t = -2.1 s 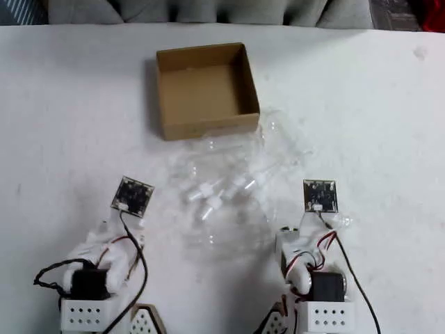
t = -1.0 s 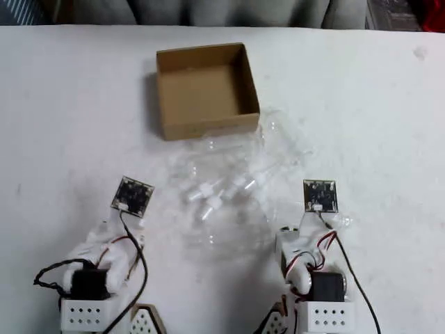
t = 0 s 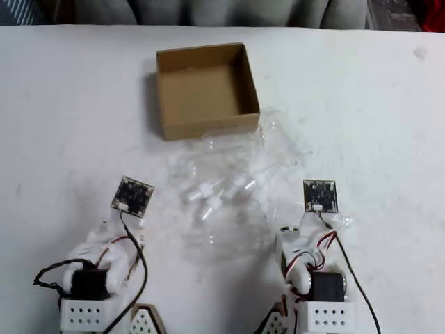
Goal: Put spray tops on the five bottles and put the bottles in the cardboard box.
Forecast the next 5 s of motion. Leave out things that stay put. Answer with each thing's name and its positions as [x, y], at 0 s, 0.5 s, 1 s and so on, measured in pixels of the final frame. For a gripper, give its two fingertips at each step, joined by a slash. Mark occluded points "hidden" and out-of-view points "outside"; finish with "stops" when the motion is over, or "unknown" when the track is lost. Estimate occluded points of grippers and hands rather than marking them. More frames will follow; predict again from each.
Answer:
clear plastic bottle: [211, 167] [211, 167] [211, 167] [211, 167] [211, 167] [211, 167] [211, 167] [211, 167] [201, 168] [191, 170] [183, 171]
white spray top: [201, 192] [201, 192] [201, 192] [201, 192] [201, 192] [201, 192] [201, 192] [201, 192] [199, 194] [196, 196] [194, 197]
clear plastic bottle: [312, 217] [312, 217] [310, 201] [308, 188] stops
white spray top: [211, 207] [211, 207] [211, 207] [211, 207] [211, 207] [211, 207] [211, 207] [211, 207] [209, 210] [207, 212] [205, 215]
white spray top: [234, 187] [234, 187] [234, 187] [234, 187] [234, 187] [234, 187] [234, 187] [234, 187] [231, 190] [228, 193] [226, 195]
left gripper: [125, 228]/[133, 230] [125, 228]/[133, 230] [123, 210]/[132, 212] [118, 186]/[134, 186] [100, 167]/[119, 165] [86, 167]/[104, 166] [81, 169]/[99, 168] [78, 170]/[99, 168] [83, 174]/[111, 170] [88, 177]/[122, 171] [101, 181]/[145, 170]
right gripper: [284, 229]/[295, 230] [284, 229]/[295, 230] [289, 219]/[297, 218] [298, 215]/[305, 213] [293, 217]/[302, 213] [283, 216]/[293, 211] [249, 175]/[259, 168] [250, 147]/[262, 142] [250, 165]/[263, 160] [250, 183]/[264, 177] [254, 198]/[268, 192]

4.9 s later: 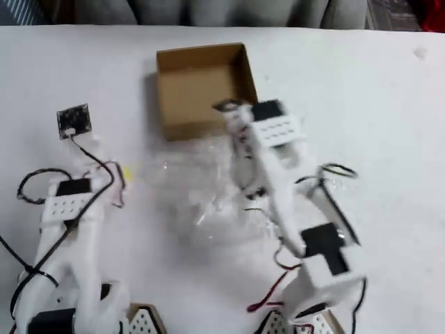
clear plastic bottle: [183, 171] [182, 172] [180, 172] [174, 174] [150, 182] [130, 185] [134, 184] [134, 183] [135, 183] [134, 182] [120, 175]
white spray top: [195, 197] [190, 199] [186, 202] [184, 209] [176, 236] stops
left gripper: [92, 180]/[131, 173] [137, 183]/[199, 162] [158, 181]/[213, 152] [156, 182]/[202, 153] [137, 182]/[166, 166] [117, 178]/[148, 171] [119, 178]/[160, 175] [121, 180]/[162, 178] [122, 181]/[165, 181] [123, 181]/[157, 181] [110, 171]/[139, 169]
right gripper: [250, 198]/[264, 191] [269, 201]/[281, 195] [273, 202]/[284, 196] [272, 203]/[284, 196] [271, 204]/[284, 197] [271, 204]/[284, 197] [271, 204]/[284, 197] [271, 204]/[284, 197] [271, 204]/[284, 197] [271, 204]/[284, 197] [262, 201]/[275, 190]

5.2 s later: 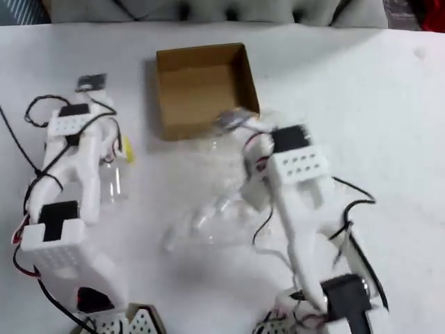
clear plastic bottle: [111, 170] [80, 166] [72, 167] [71, 167] [73, 166] [87, 163] [111, 163] [136, 162] [161, 162] [180, 161] [167, 160]
white spray top: [176, 236] hidden hidden hidden hidden hidden hidden [351, 101] [304, 75] [255, 56] [204, 64]
left gripper: [102, 165]/[131, 162] [69, 166]/[97, 156] [60, 168]/[87, 156] [59, 167]/[86, 154] [60, 165]/[87, 152] [72, 160]/[101, 151] [97, 152]/[129, 147] [123, 146]/[158, 147] [150, 144]/[189, 152] [169, 141]/[211, 155] [156, 137]/[198, 149]
right gripper: [257, 198]/[268, 185] [206, 234]/[210, 212] [187, 243]/[187, 225] [187, 224]/[189, 211] [209, 197]/[217, 187] [292, 172]/[306, 167] [331, 134]/[354, 138] [334, 98]/[365, 106] [284, 67]/[319, 71] [234, 44]/[271, 44] [183, 58]/[217, 51]

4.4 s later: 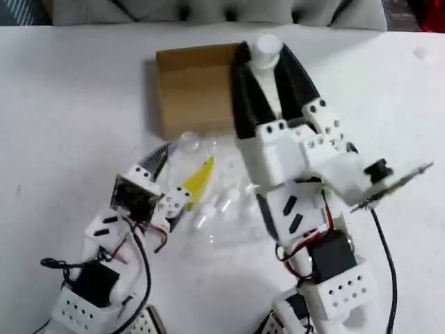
clear plastic bottle: [182, 161] [170, 160] [157, 159] [145, 157] stops
white spray top: [266, 54] [215, 62] [164, 70] [113, 78] [110, 78] [108, 79] [111, 86] [122, 101] [133, 117] [138, 122] [141, 126]
left gripper: [172, 142]/[214, 156] [159, 138]/[201, 151] [146, 134]/[187, 145] [133, 130]/[174, 140] stops
right gripper: [244, 42]/[282, 43] [193, 55]/[228, 50] [143, 68]/[173, 57] [92, 81]/[119, 63] [91, 82]/[119, 66] [90, 84]/[118, 69] [95, 90]/[122, 77] [107, 105]/[132, 93] [119, 120]/[142, 108] [126, 110]/[145, 101] [132, 94]/[146, 88]

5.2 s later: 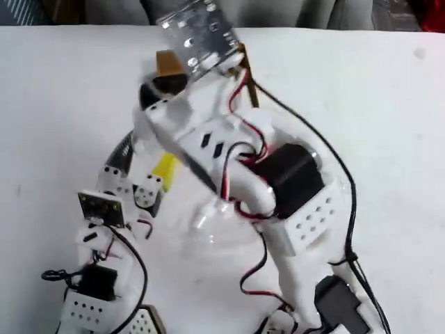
cardboard box: [207, 91] [207, 91] [207, 91] [207, 91] [206, 96] [206, 102] [209, 112] [212, 120] [213, 125] stops
clear plastic bottle: [142, 157] [142, 150] [140, 144] [136, 140] stops
white spray top: [141, 125] [138, 119] [133, 110] [126, 99] [125, 97] [125, 97] [125, 97] [125, 97] [125, 97] [123, 97] [112, 96]
clear plastic bottle: hidden [231, 146] [231, 146] [231, 146] [230, 152] [228, 159] [226, 169] [224, 178] [222, 183] stops
white spray top: hidden [254, 182] [254, 182] [254, 182] [254, 185] [254, 187] [255, 189] [256, 190] stops
left gripper: [133, 130]/[174, 141] [129, 130]/[171, 135] [125, 127]/[165, 128] [122, 123]/[158, 120] [121, 122]/[156, 119] [121, 122]/[156, 119] [121, 122]/[156, 119] [121, 122]/[156, 119] [121, 122]/[156, 119] [121, 122]/[155, 118] [118, 122]/[150, 114]
right gripper: [143, 84]/[156, 79] [235, 78]/[251, 72] [261, 82]/[279, 77] [242, 94]/[264, 88] [239, 107]/[260, 99] [241, 118]/[260, 109] [245, 131]/[262, 122] [248, 141]/[263, 133] [250, 146]/[265, 137] [242, 145]/[258, 137] [205, 164]/[218, 157]

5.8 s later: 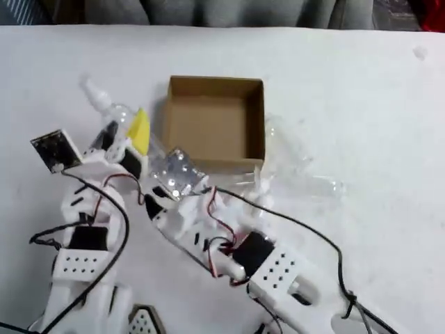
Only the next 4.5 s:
clear plastic bottle: [136, 136] [142, 142] [147, 148] [153, 153] [155, 130] [158, 107] [161, 89] [169, 87] [176, 86] [182, 85]
white spray top: [95, 94] [102, 107] [110, 119] [117, 132] [126, 107] [135, 81] [145, 61] [155, 60] [166, 58] [175, 57]
left gripper: [115, 120]/[142, 107] [121, 129]/[151, 117] [127, 138]/[159, 127] [133, 147]/[168, 137] [136, 122]/[174, 113] [140, 97]/[181, 90] [144, 77]/[187, 71] [153, 77]/[191, 72] [162, 78]/[195, 73] [169, 78]/[199, 73]
right gripper: [146, 195]/[155, 187] [150, 195]/[159, 186] [154, 194]/[163, 185] [158, 194]/[168, 184] [209, 201]/[219, 193] [260, 208]/[270, 203] [301, 214]/[311, 210] [301, 216]/[311, 212] stops

